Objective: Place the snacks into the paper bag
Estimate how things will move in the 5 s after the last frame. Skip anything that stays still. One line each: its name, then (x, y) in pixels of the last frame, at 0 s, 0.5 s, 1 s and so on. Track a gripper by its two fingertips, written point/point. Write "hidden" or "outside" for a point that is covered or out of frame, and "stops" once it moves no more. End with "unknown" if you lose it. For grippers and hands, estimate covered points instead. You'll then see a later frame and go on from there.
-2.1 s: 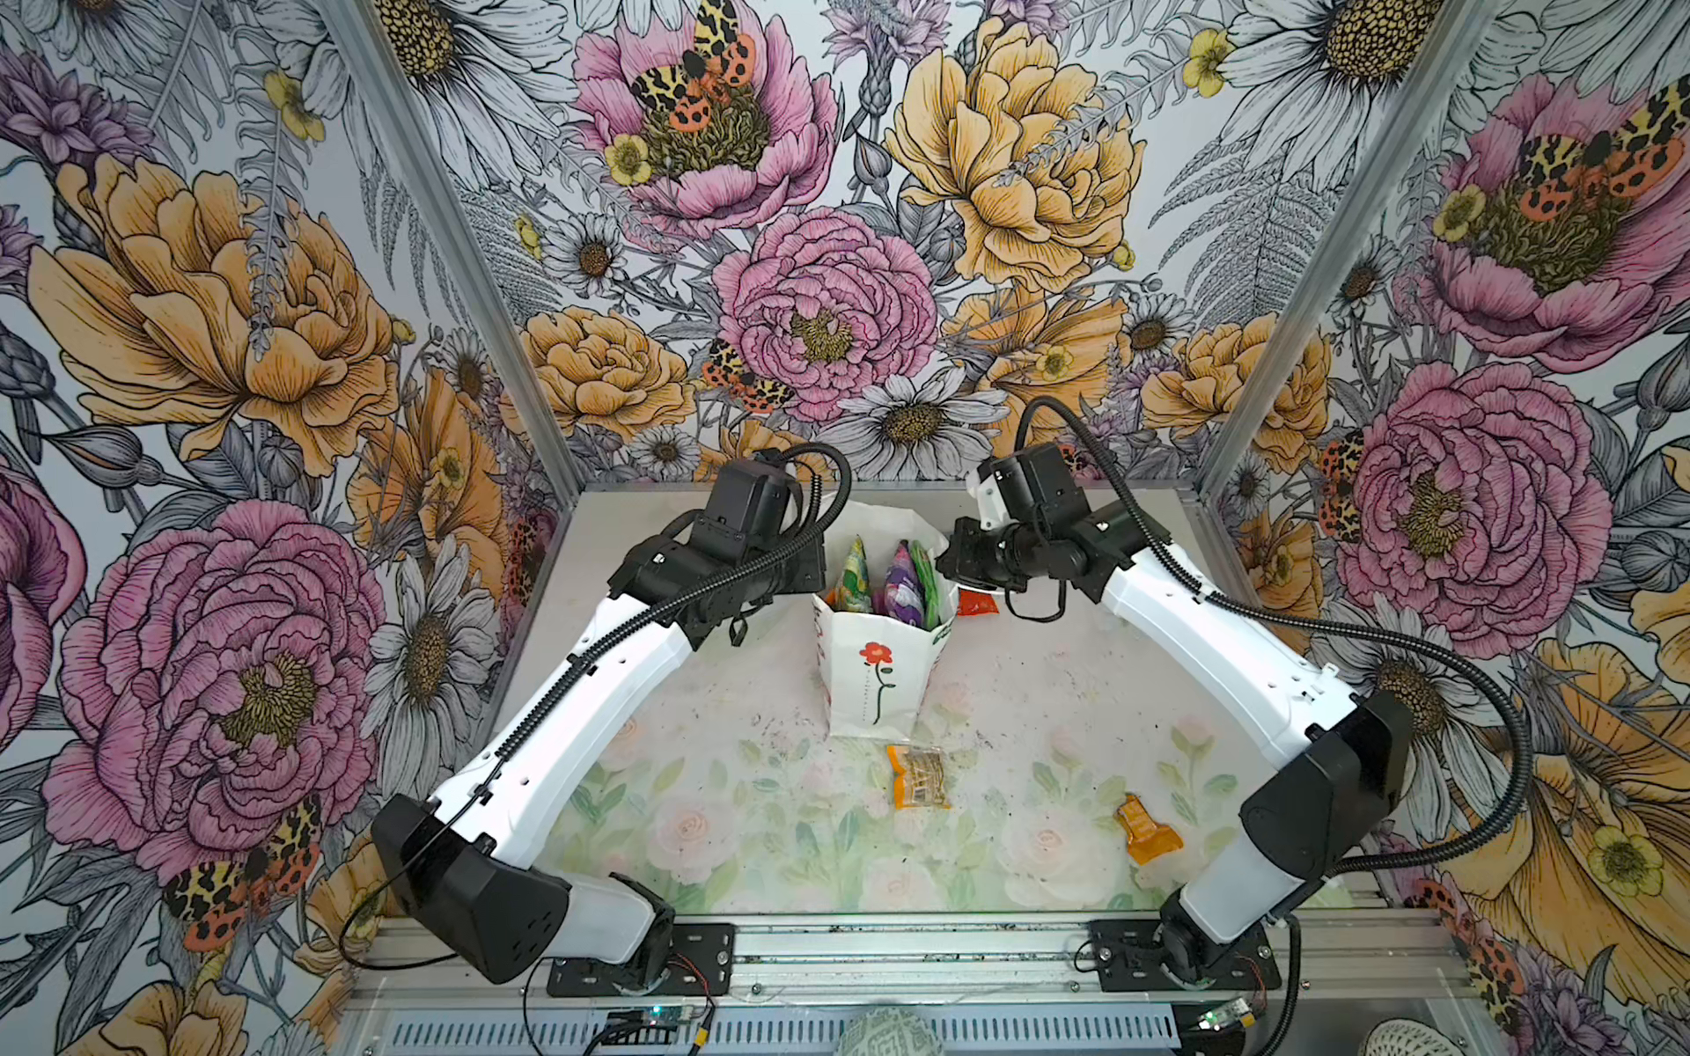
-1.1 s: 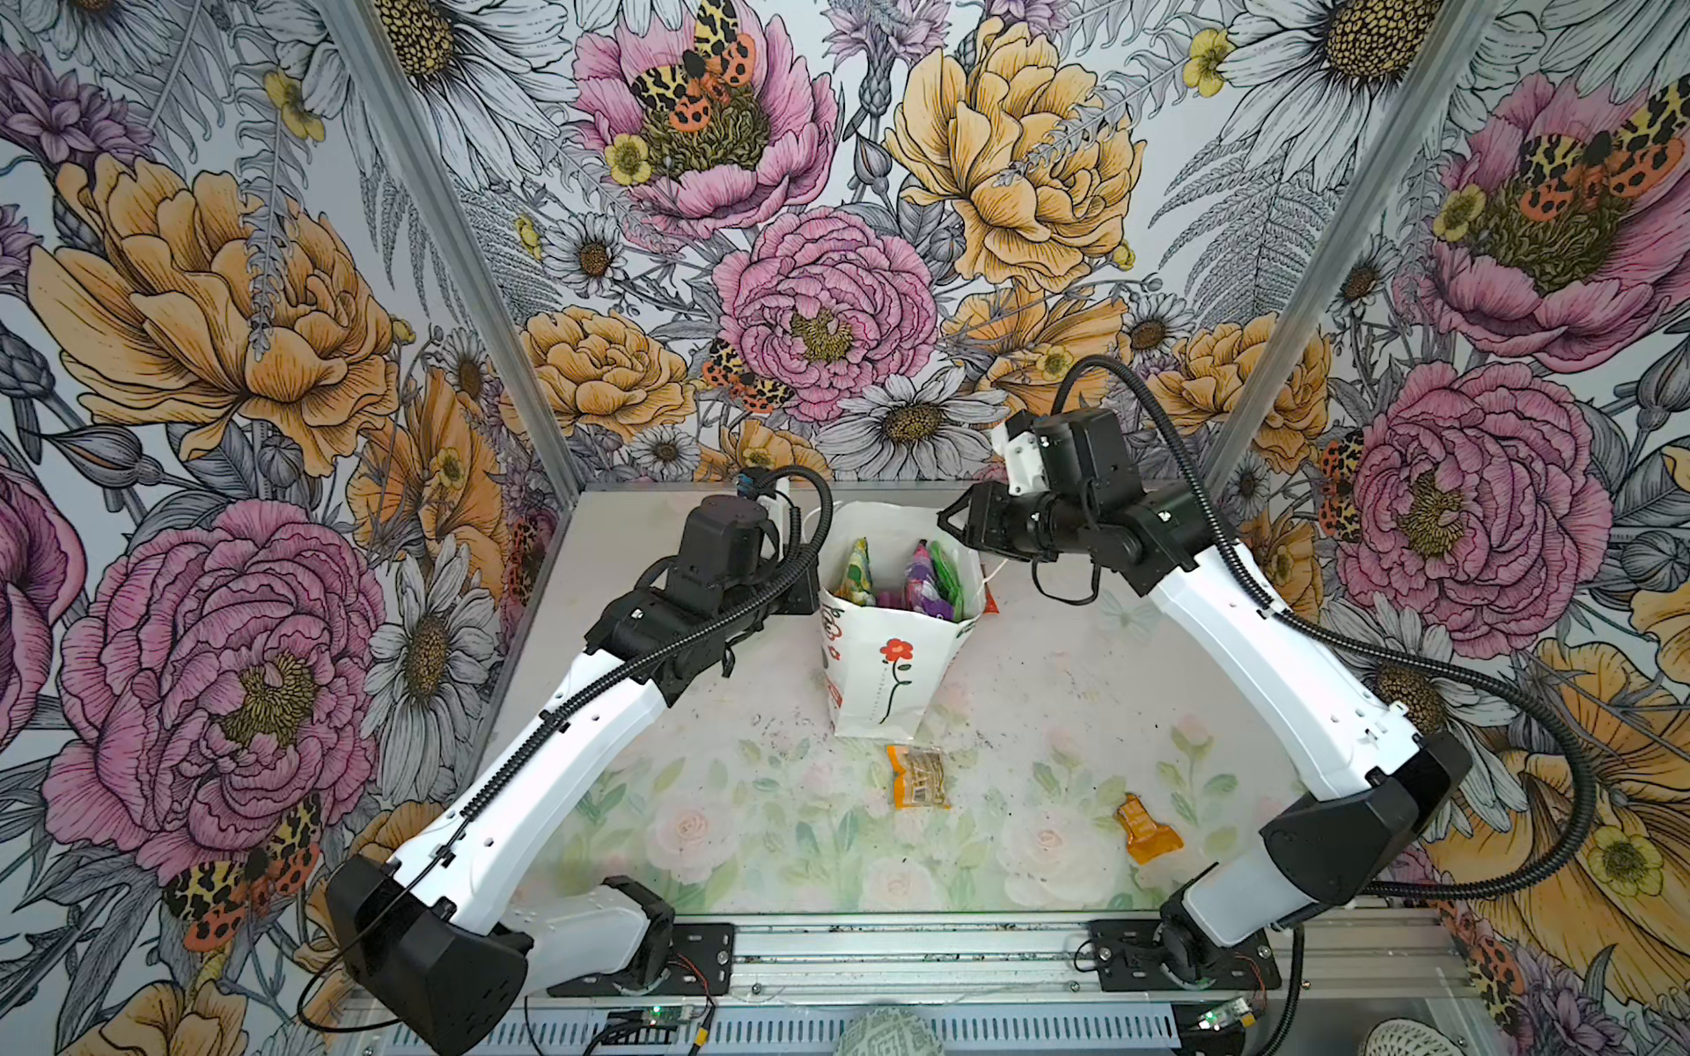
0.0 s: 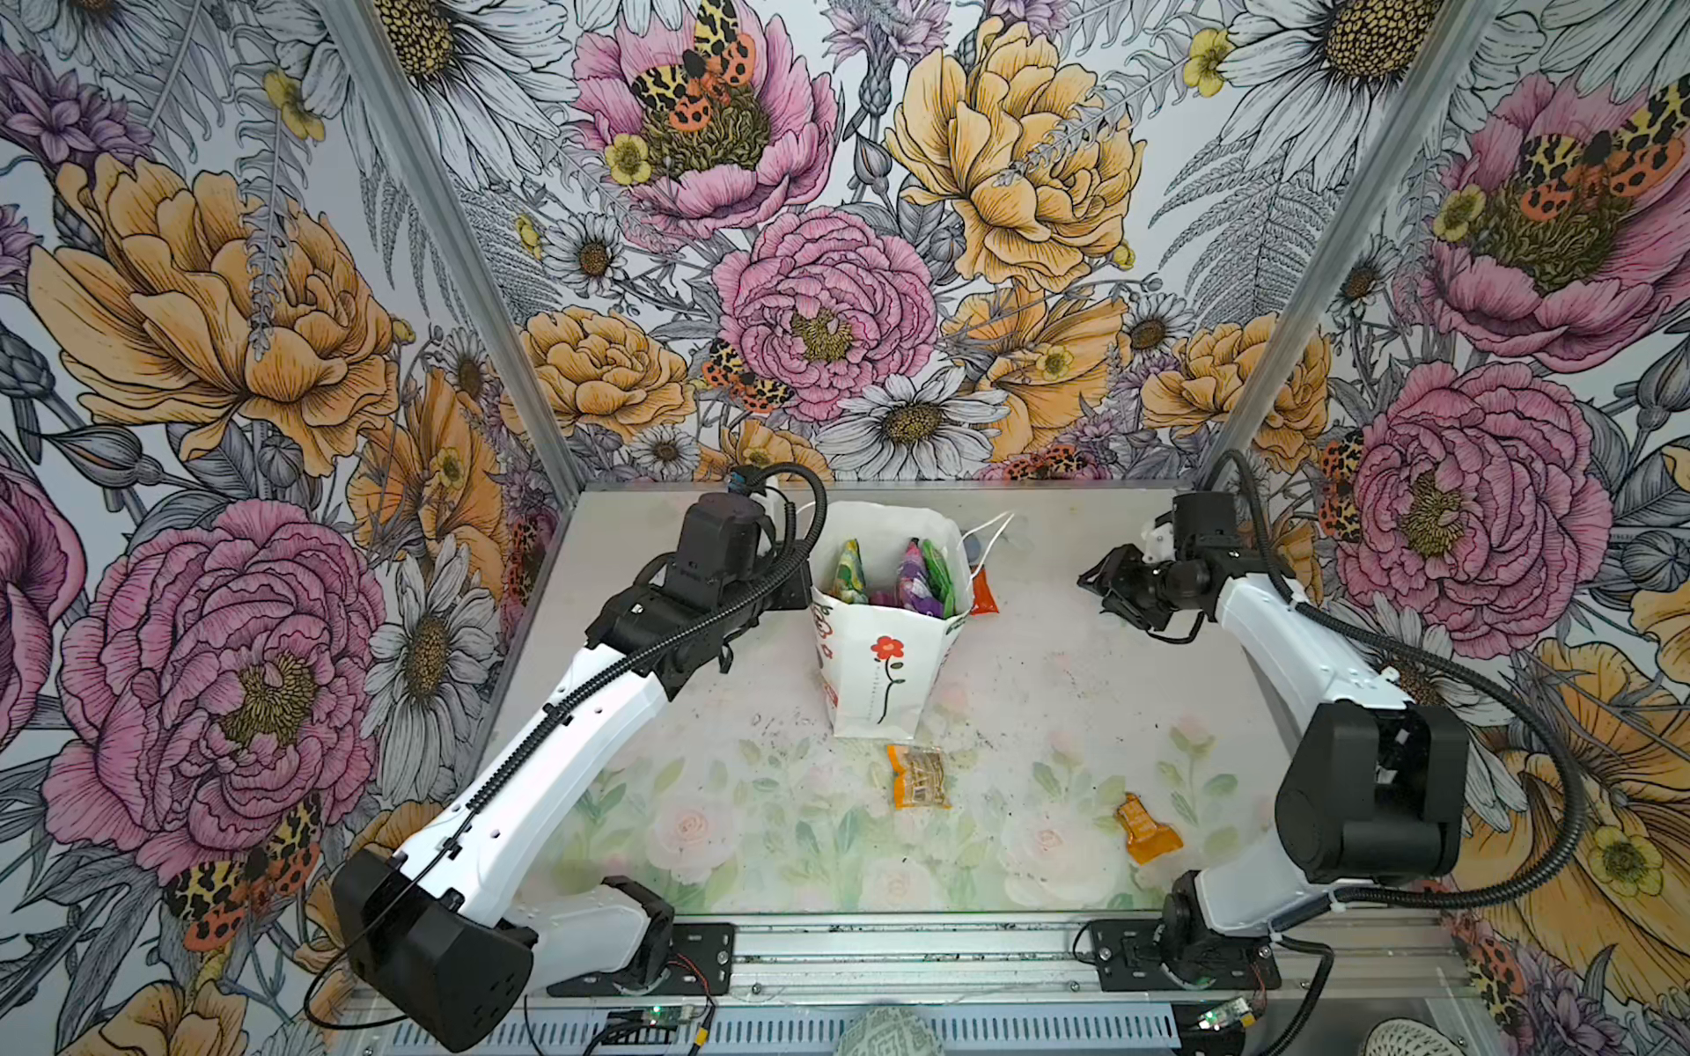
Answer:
red snack packet: (969, 594) (969, 594) (969, 594) (969, 594) (978, 610) (1008, 593) (1035, 538) (1035, 461) (972, 451) (884, 524) (854, 569)
robot's right gripper: (1079, 581)/(1101, 601) (1007, 567)/(1027, 583) (982, 570)/(1000, 584) (979, 585)/(987, 590) (990, 601)/(991, 602) (1019, 587)/(1021, 588) (1049, 532)/(1051, 533) (1071, 449)/(1072, 450) (962, 442)/(964, 442) (900, 502)/(902, 502) (859, 561)/(861, 560)

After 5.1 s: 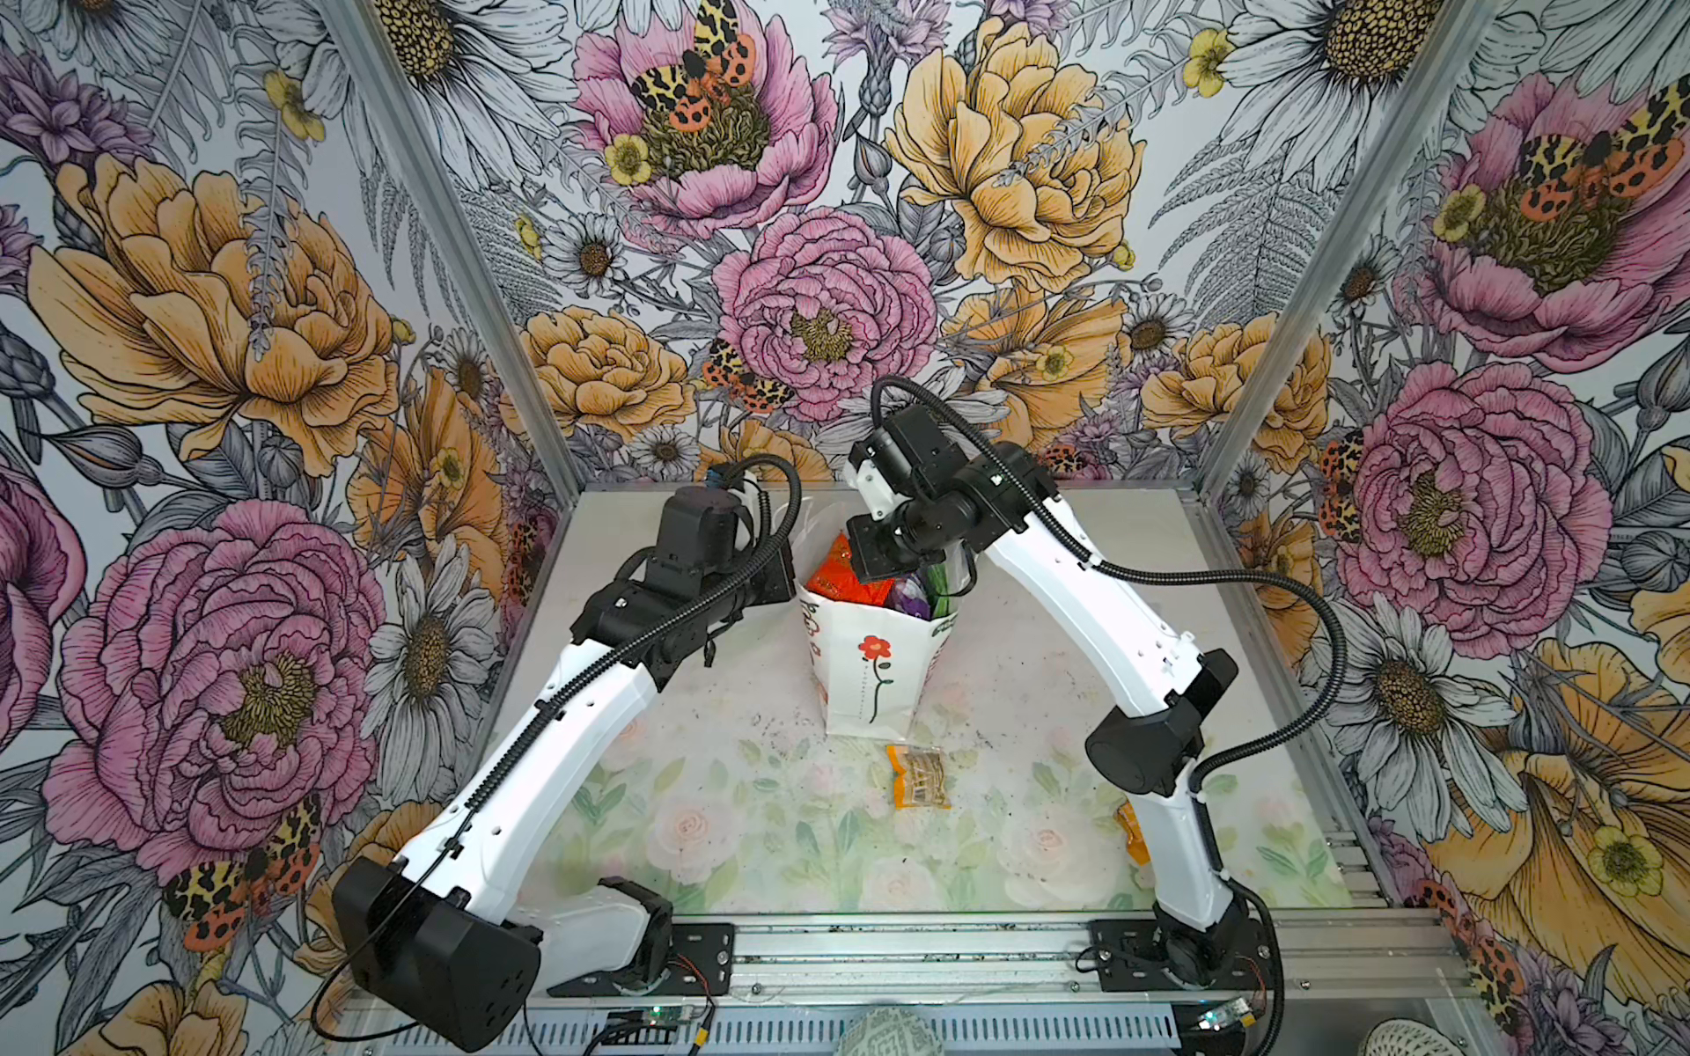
robot's right gripper: (856, 564)/(858, 564) (844, 588)/(845, 588) (837, 590)/(856, 585) (876, 534)/(910, 526) (1012, 512)/(1058, 511) (1105, 624)/(1146, 643) (1057, 687)/(1096, 708) (1003, 743)/(1043, 760) (963, 773)/(1002, 788) (937, 788)/(970, 799) (927, 785)/(952, 792)

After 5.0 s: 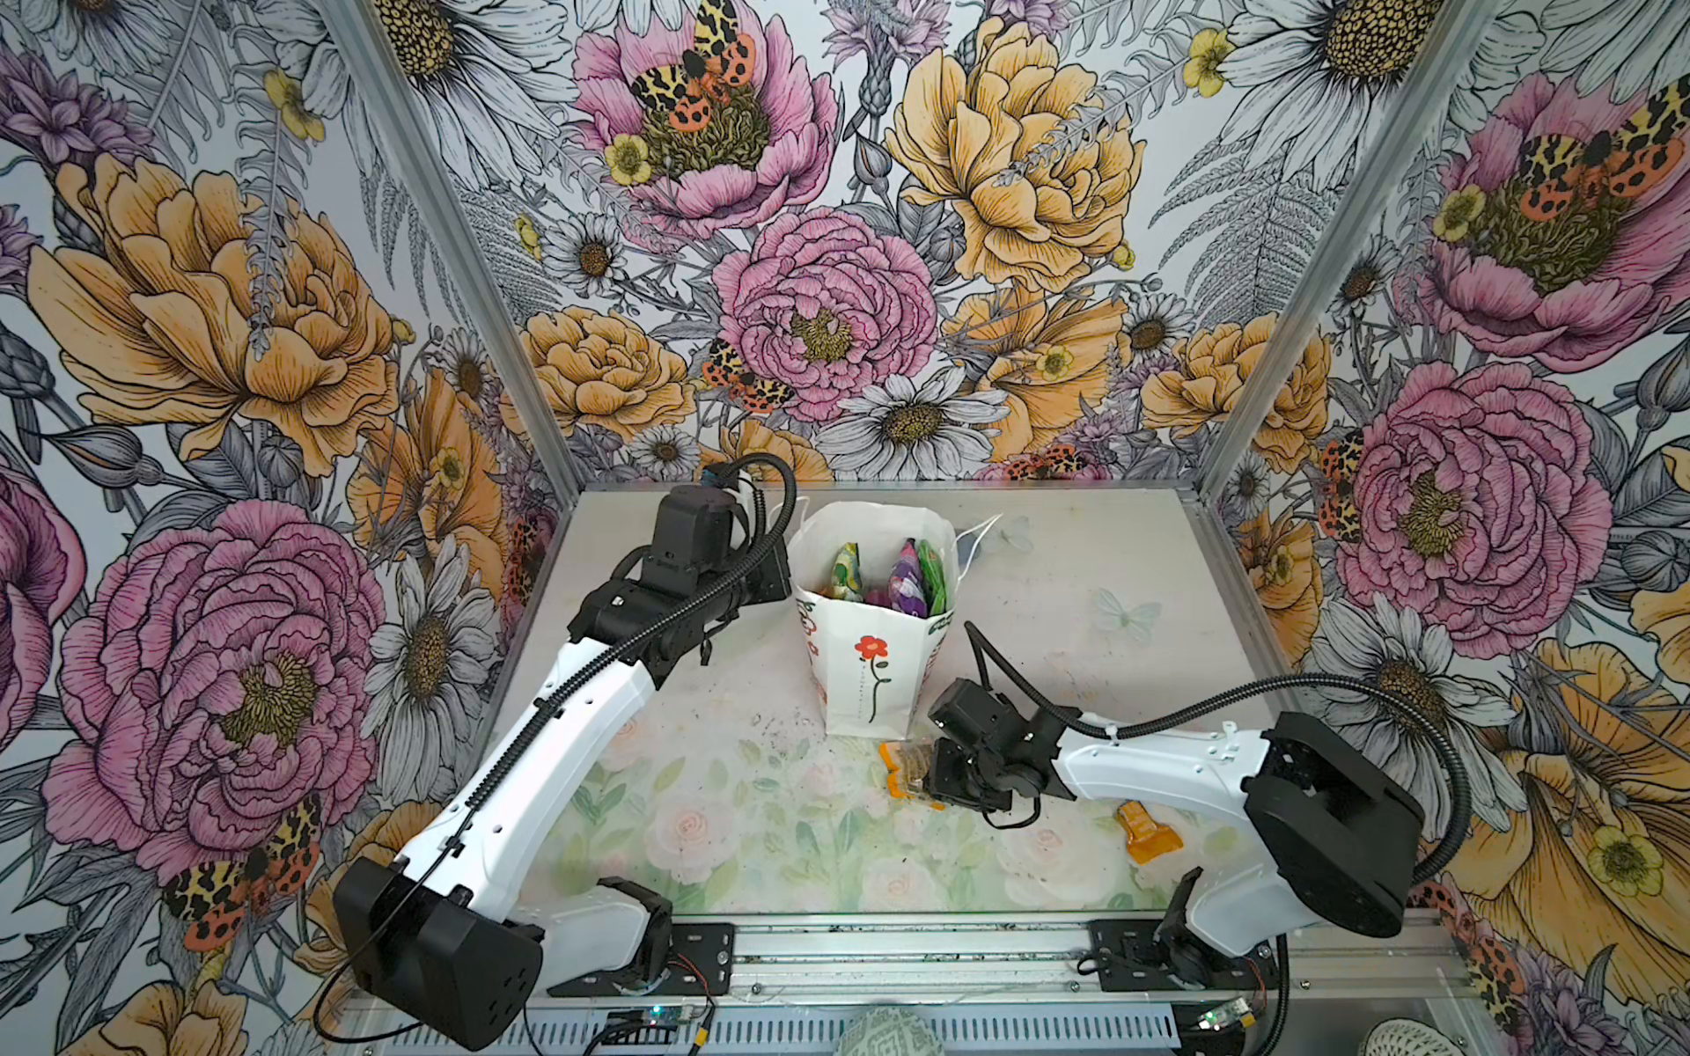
clear snack packet with orange edges: (914, 771) (908, 771) (908, 771) (913, 762) (916, 741) (913, 661) (907, 551) (887, 530) (873, 541) (854, 562) (851, 572)
robot's right gripper: (925, 786)/(950, 793) (918, 778)/(943, 783) (915, 773)/(939, 776) (920, 765)/(923, 766) (935, 754)/(937, 754) (932, 660)/(933, 660) (926, 550)/(928, 550) (909, 522)/(911, 522) (892, 537)/(893, 537) (866, 562)/(868, 562) (858, 568)/(868, 567)

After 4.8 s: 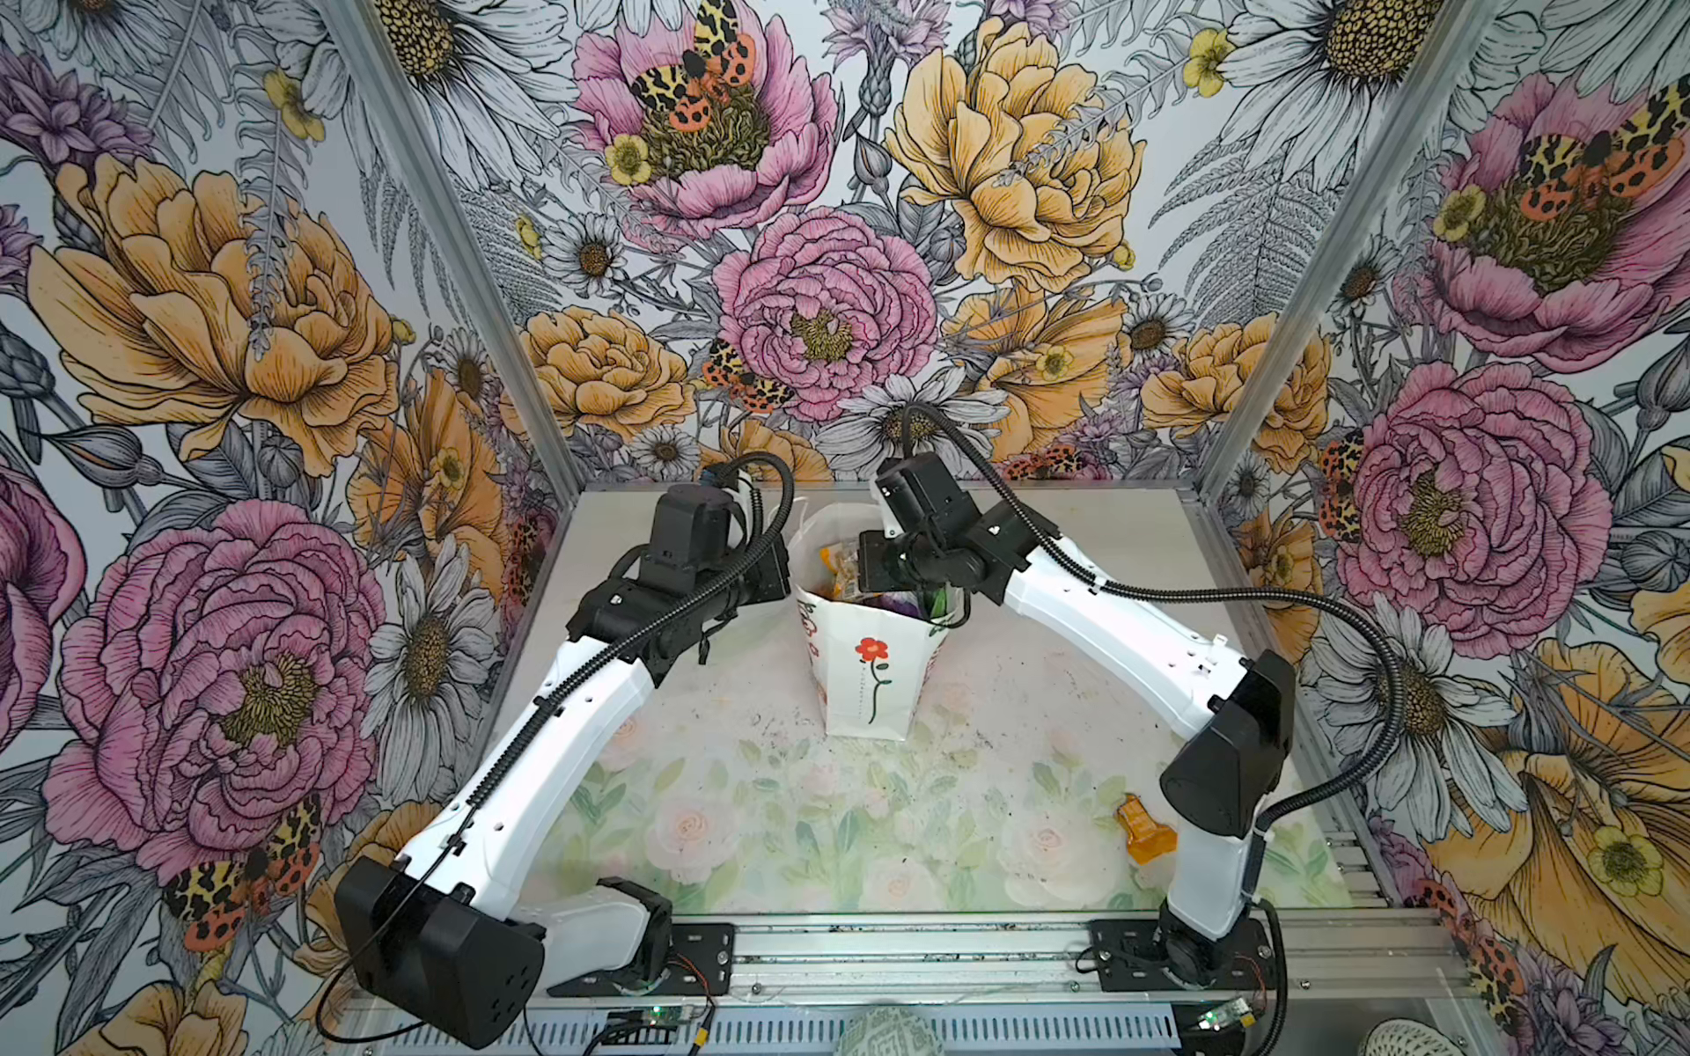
small orange snack pouch: (1146, 829) (1146, 829) (1146, 829) (1146, 829) (1146, 829) (1146, 829) (1122, 823) (1095, 814) (1091, 813) (1091, 813) (1069, 766)
robot's right gripper: (862, 567)/(865, 567) (858, 561)/(873, 561) (931, 510)/(956, 510) (1076, 558)/(1117, 570) (1110, 675)/(1155, 702) (1119, 769)/(1164, 809) (1099, 785)/(1146, 830) (1018, 741)/(1069, 775) (1056, 750)/(1115, 769) (1055, 801)/(1117, 810) (1040, 809)/(1083, 813)

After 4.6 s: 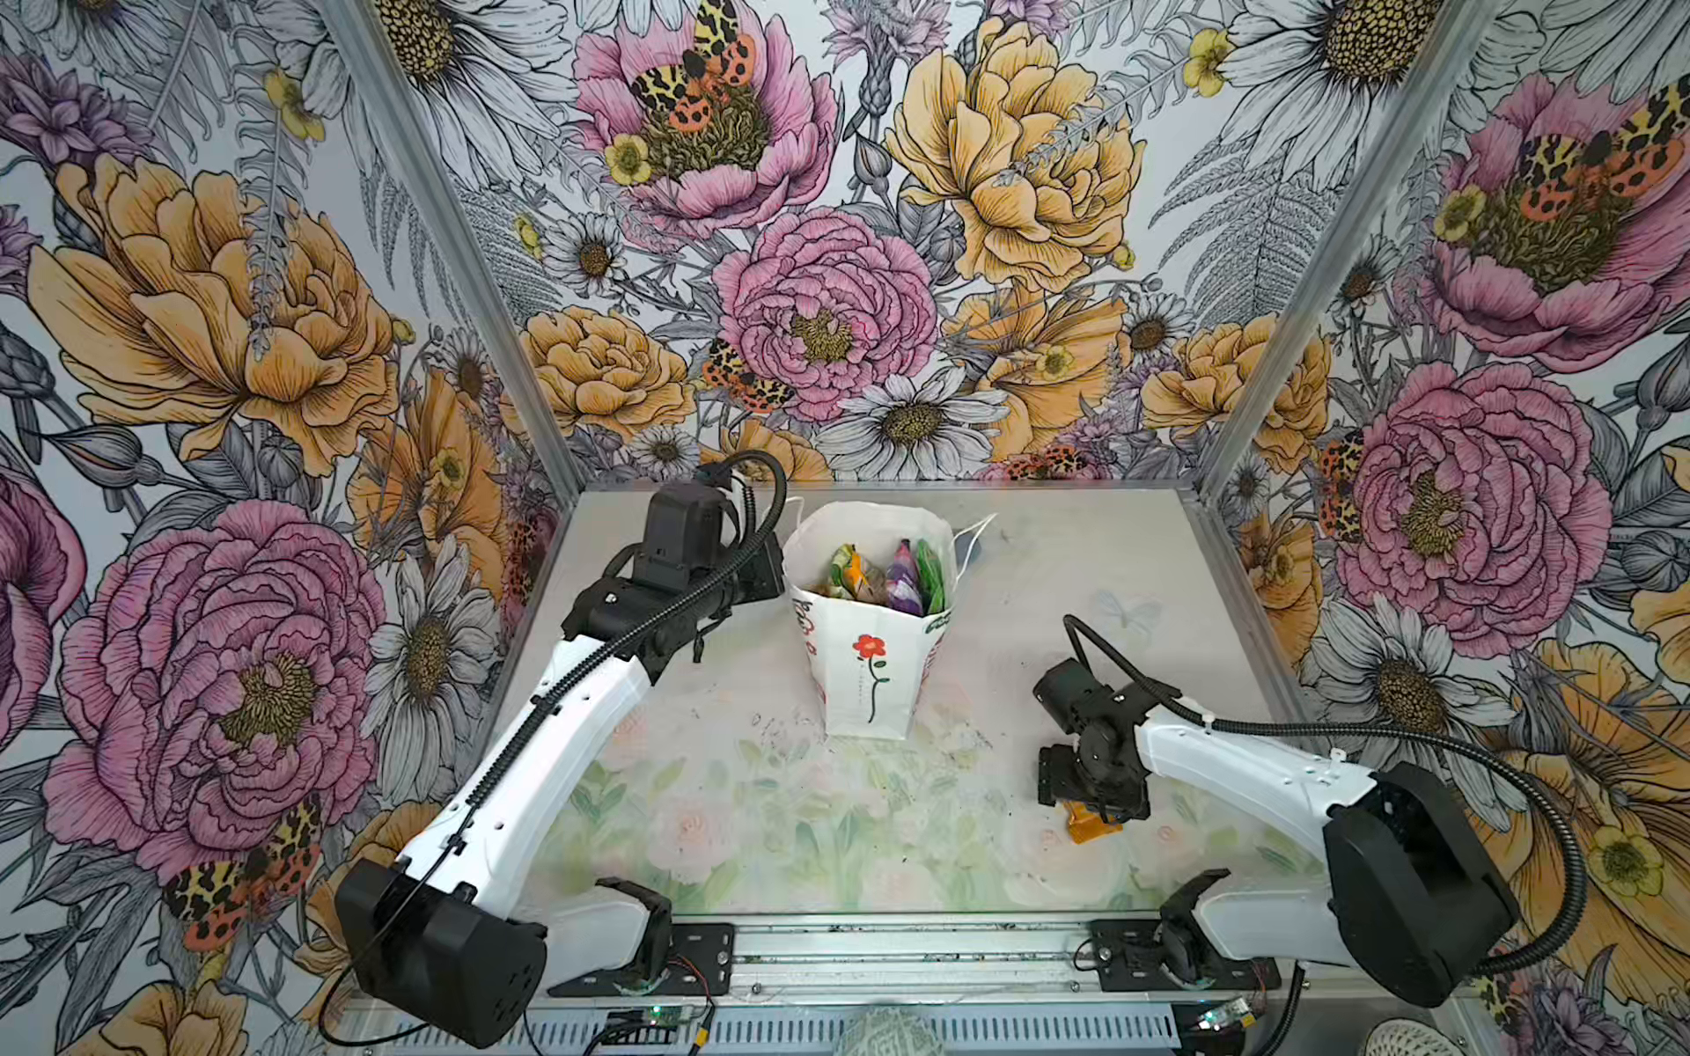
small orange snack pouch: (1091, 813) (1064, 754) (1038, 695) (1011, 636) (957, 559) (901, 530) (865, 554) (862, 571) (862, 588) stops
robot's right gripper: (1049, 800)/(1111, 808) (1041, 808)/(1076, 812) (1038, 793)/(1061, 796) (994, 617)/(1015, 621) (957, 524)/(979, 526) (886, 513)/(909, 512) (847, 538)/(869, 535) (837, 552)/(871, 547) (897, 549)/(939, 541) (943, 556)/(978, 550) (949, 564)/(950, 564)

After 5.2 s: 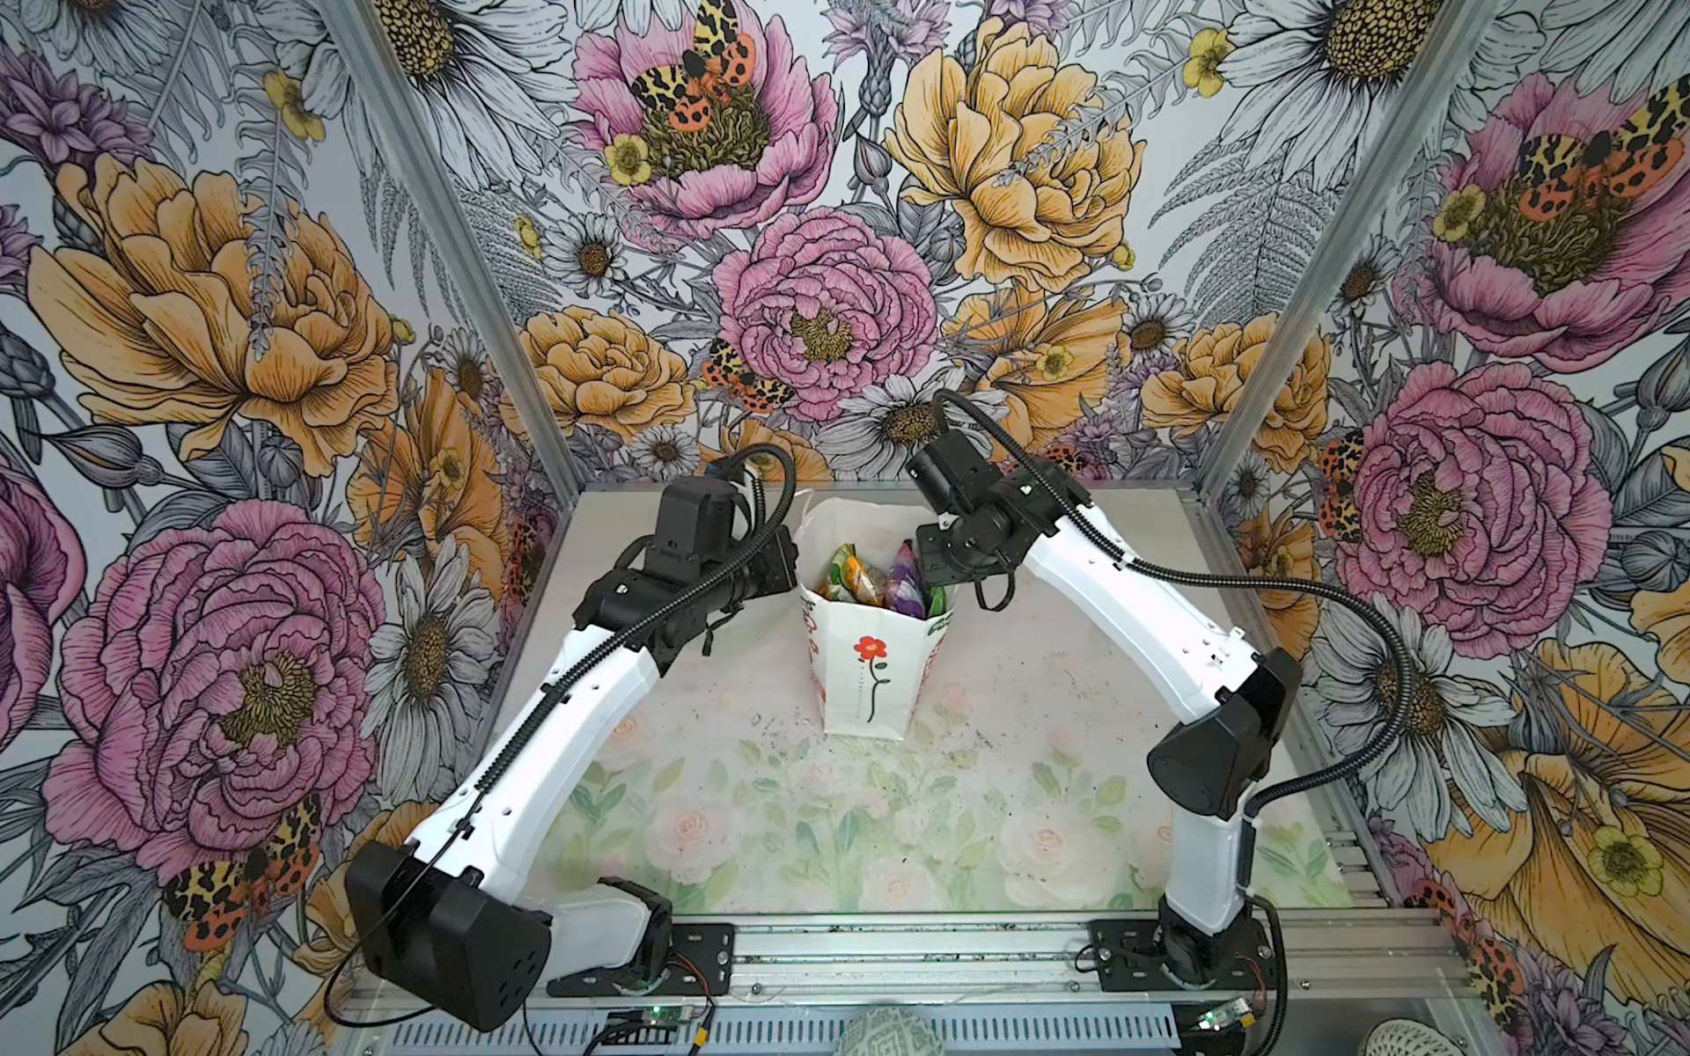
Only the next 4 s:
white paper bag with red flower: (871, 615) (937, 597) (961, 601) stops
clear snack packet with orange edges: (861, 578) (914, 557) (934, 564) stops
small orange snack pouch: (863, 594) (919, 576) (940, 581) stops
robot's left gripper: (796, 551)/(796, 551) (879, 535)/(879, 535) (906, 546)/(906, 546) (903, 535)/(912, 534) (868, 525)/(912, 523) (664, 564)/(746, 547) (566, 659)/(637, 616) (601, 660)/(668, 636) (616, 631)/(681, 615)
robot's right gripper: (951, 561)/(952, 561) (998, 534)/(998, 534) (1012, 543)/(1020, 543) (1008, 520)/(1036, 523) (1012, 516)/(1047, 520) (1131, 520)/(1197, 532) (1159, 600)/(1238, 631) (1134, 618)/(1207, 642) (1108, 623)/(1179, 632)

